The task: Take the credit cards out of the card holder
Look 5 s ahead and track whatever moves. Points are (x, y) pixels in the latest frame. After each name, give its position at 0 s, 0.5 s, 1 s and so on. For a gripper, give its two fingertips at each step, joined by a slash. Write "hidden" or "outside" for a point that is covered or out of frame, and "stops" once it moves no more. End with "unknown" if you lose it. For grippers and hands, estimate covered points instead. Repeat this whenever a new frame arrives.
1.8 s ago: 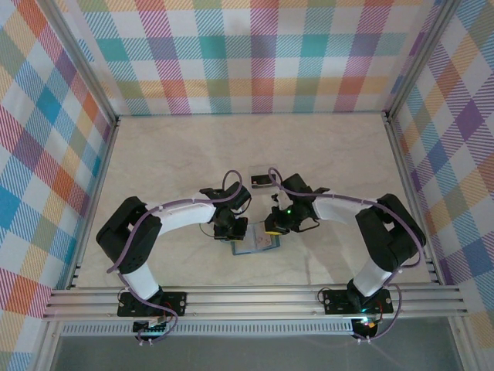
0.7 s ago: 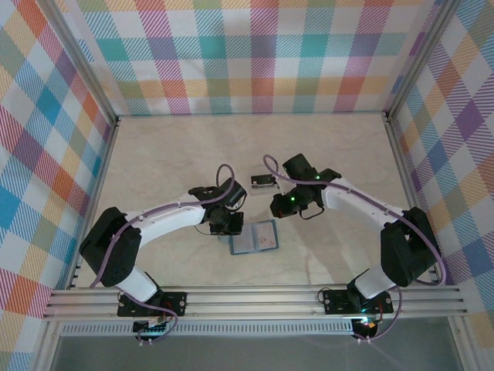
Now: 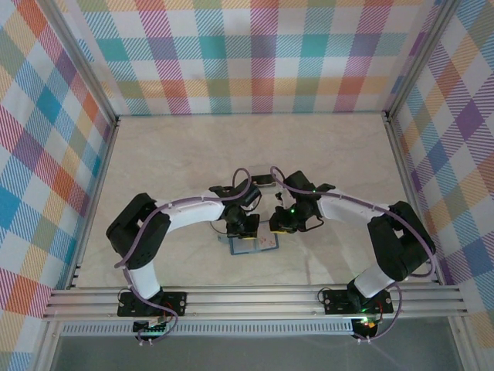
pale pink credit card: (266, 235) (266, 235) (268, 235) (269, 235) (270, 235) (270, 235) (271, 235) (274, 231) (277, 227) (276, 195) hidden
robot's left gripper: (253, 237)/(253, 237) (255, 238)/(256, 237) (254, 238)/(257, 238) (254, 238)/(259, 238) (255, 238)/(258, 238) (255, 238)/(257, 238) (255, 238)/(257, 238) (254, 238)/(257, 238) (253, 237)/(255, 237) (241, 227)/(244, 227) (219, 238)/(222, 237)
robot's right gripper: (271, 230)/(275, 230) (269, 230)/(274, 232) (271, 230)/(277, 232) (272, 232)/(277, 233) (273, 232)/(279, 234) (276, 225)/(282, 226) (276, 228)/(280, 230) (277, 226)/(278, 226) (281, 220)/(281, 220) (280, 187)/(280, 187) (271, 159)/(271, 158)

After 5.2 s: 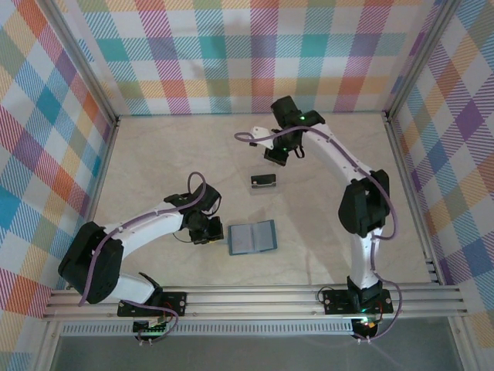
robot's left gripper: (216, 239)/(219, 238) (216, 240)/(220, 239) (216, 240)/(220, 239) (216, 240)/(219, 239) (216, 240)/(219, 239) (217, 239)/(220, 238) (224, 232)/(225, 231) (225, 237)/(226, 237) stops
robot's right gripper: (267, 157)/(267, 156) (259, 164)/(259, 164) (259, 174)/(259, 173) (255, 164)/(255, 154) (260, 166)/(261, 155) (259, 163)/(260, 150) (259, 177)/(268, 169) (252, 205)/(260, 206) (239, 221)/(246, 223) (235, 238)/(237, 238) (240, 240)/(246, 241)

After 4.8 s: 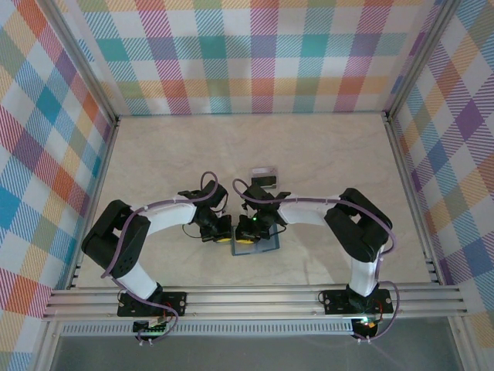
robot's right gripper: (238, 241)/(241, 241) (245, 240)/(254, 240) (250, 239)/(263, 238) (259, 238)/(271, 237) (272, 238)/(284, 237) (260, 232)/(268, 232) (247, 235)/(252, 237) stops

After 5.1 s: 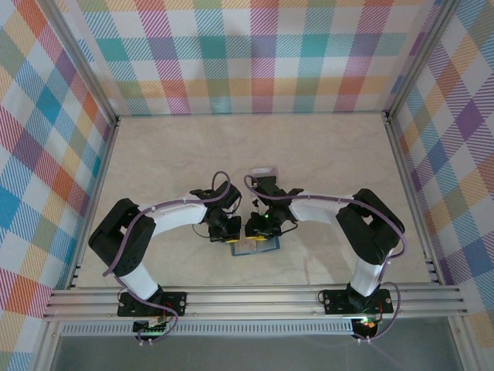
pale pink credit card: (246, 239) (246, 239) (246, 239) (246, 239) (246, 238) (249, 237) (259, 227) (259, 192) (263, 174) (264, 167) (264, 170)
robot's left gripper: (235, 240)/(236, 240) (235, 239)/(236, 239) (239, 239)/(239, 239) (238, 240)/(238, 240) (238, 240)/(238, 240) (237, 240)/(238, 240) (235, 238)/(235, 238) (231, 228)/(231, 228) (216, 235)/(217, 235) (214, 238)/(215, 238) (213, 240)/(214, 240)
robot's right gripper: (248, 236)/(254, 238) (249, 234)/(256, 235) (251, 236)/(258, 237) (251, 237)/(255, 238) (247, 236)/(250, 236) (252, 234)/(253, 234) (263, 225)/(264, 225) (262, 192)/(262, 192) (263, 172)/(263, 171) (263, 166)/(263, 166) (264, 168)/(264, 168)

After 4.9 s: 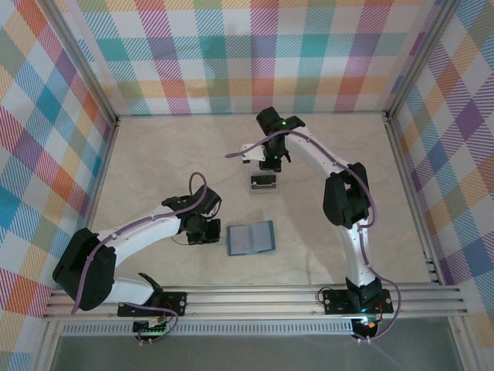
robot's right gripper: (263, 167)/(263, 167) (268, 172)/(268, 172) (267, 166)/(267, 158) (265, 163)/(271, 156) (259, 196)/(265, 196) (243, 223)/(248, 224) (232, 239)/(237, 239) (234, 238)/(241, 240) (242, 238)/(254, 238) (247, 238)/(261, 237) (260, 236)/(274, 235)

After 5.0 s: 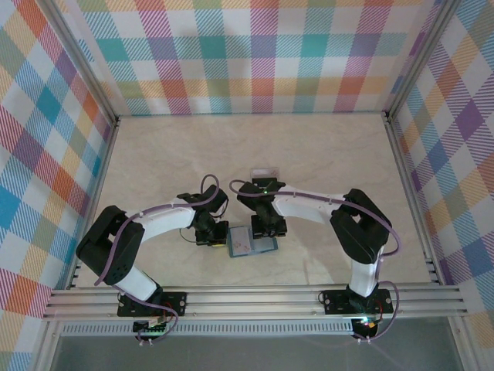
robot's left gripper: (222, 244)/(222, 243) (227, 238)/(227, 238) (233, 237)/(233, 237) (233, 239)/(234, 239) (235, 238)/(235, 238) (235, 238)/(235, 238) (251, 239)/(251, 239) (259, 237)/(259, 237) (257, 236)/(257, 236) (244, 238)/(244, 238) (237, 239)/(237, 239)
robot's right gripper: (261, 236)/(275, 235) (263, 233)/(274, 232) (243, 231)/(246, 232) (266, 230)/(267, 230) (273, 234)/(274, 234) (271, 232)/(279, 232) (272, 233)/(280, 233) (274, 233)/(283, 233) (266, 232)/(271, 233) (256, 234)/(259, 235) (253, 234)/(257, 235)

